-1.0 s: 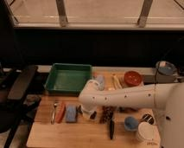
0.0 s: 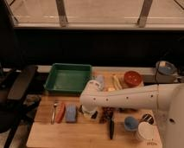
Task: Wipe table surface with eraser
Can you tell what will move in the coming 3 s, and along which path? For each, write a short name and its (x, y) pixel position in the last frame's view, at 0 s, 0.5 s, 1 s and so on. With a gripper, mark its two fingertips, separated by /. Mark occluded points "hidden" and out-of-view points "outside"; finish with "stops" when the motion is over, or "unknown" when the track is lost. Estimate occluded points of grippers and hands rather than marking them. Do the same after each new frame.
black eraser: (88, 112) (87, 112) (90, 114) (94, 110) (92, 111) (86, 115) (92, 112)
robot's right gripper: (89, 116)/(89, 115) (88, 115)/(88, 114) (89, 117)/(89, 116) (96, 115)/(97, 114) (90, 111)/(91, 110) (86, 118)/(86, 117) (93, 116)/(93, 115)

